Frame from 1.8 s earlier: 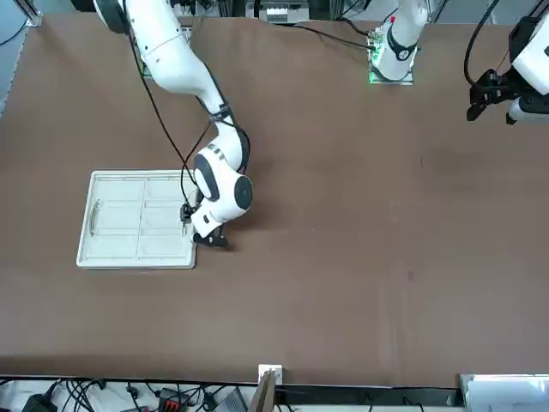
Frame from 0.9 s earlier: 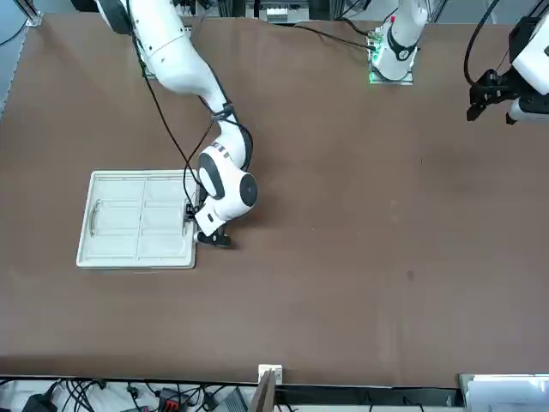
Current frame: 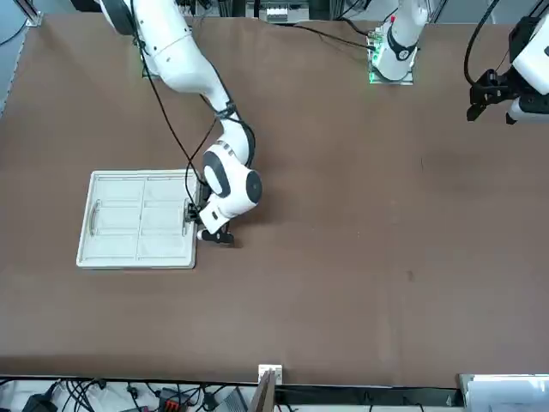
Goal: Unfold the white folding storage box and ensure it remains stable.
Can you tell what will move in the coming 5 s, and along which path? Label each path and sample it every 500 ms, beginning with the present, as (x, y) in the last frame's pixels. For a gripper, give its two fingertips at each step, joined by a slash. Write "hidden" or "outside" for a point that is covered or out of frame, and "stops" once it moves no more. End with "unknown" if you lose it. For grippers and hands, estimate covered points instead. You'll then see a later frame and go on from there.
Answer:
white folding storage box: (139, 219) (138, 219) (137, 218) (136, 217) (135, 216) (133, 214) (131, 212) (129, 211) (126, 209) (124, 206) (121, 203)
left gripper: (186, 216)/(189, 219) (186, 215)/(188, 218) (184, 213)/(186, 217) (182, 211)/(184, 214) (181, 209)/(182, 212) (178, 207)/(179, 210) (175, 203)/(176, 207) (172, 200)/(174, 204) (170, 196)/(172, 201) (169, 192)/(171, 196) (168, 188)/(170, 192)

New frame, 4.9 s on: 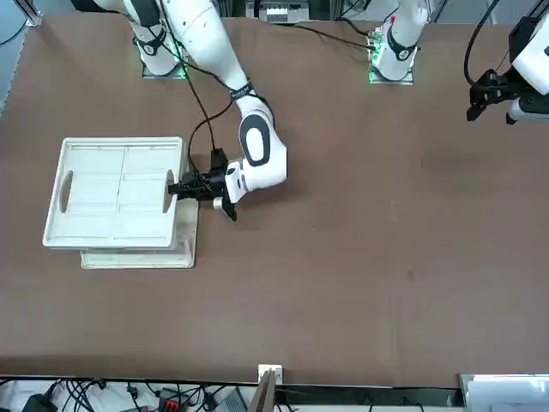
left gripper: (168, 188)/(170, 192) (168, 189)/(170, 193) (168, 189)/(169, 194) (167, 189)/(169, 194) (168, 188)/(170, 192) (168, 184)/(170, 188) (168, 183)/(170, 188) (168, 181)/(171, 186) (167, 170)/(177, 177) (166, 159)/(182, 169) (141, 164)/(151, 171)

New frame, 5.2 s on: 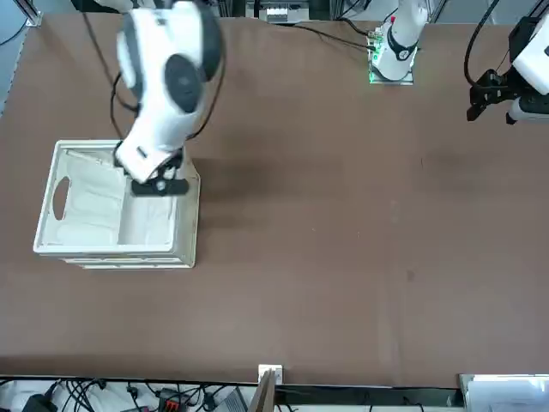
left gripper: (129, 167)/(136, 172) (140, 180)/(137, 187) (139, 200)/(137, 207) (151, 211)/(150, 215) (160, 214)/(158, 218) (167, 218)/(165, 221) (171, 218)/(169, 222) (172, 219)/(170, 224) (172, 220)/(170, 225) (157, 215)/(154, 219) (127, 200)/(125, 205)

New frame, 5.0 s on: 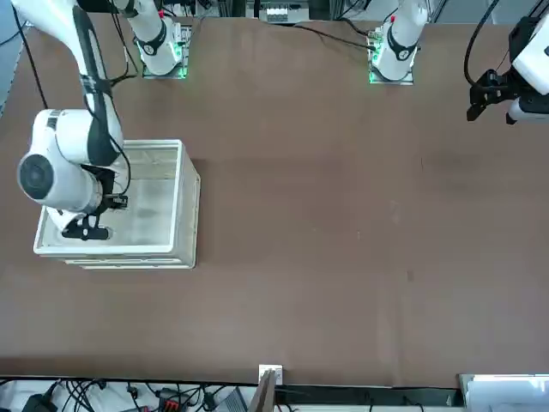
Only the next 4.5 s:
left gripper: (127, 200)/(125, 205) (118, 199)/(116, 203) (75, 197)/(76, 202) (74, 197)/(75, 202) (78, 195)/(78, 200) (87, 189)/(86, 194) (96, 183)/(94, 188) (93, 174)/(91, 182) (81, 164)/(62, 169) (73, 157)/(37, 157)

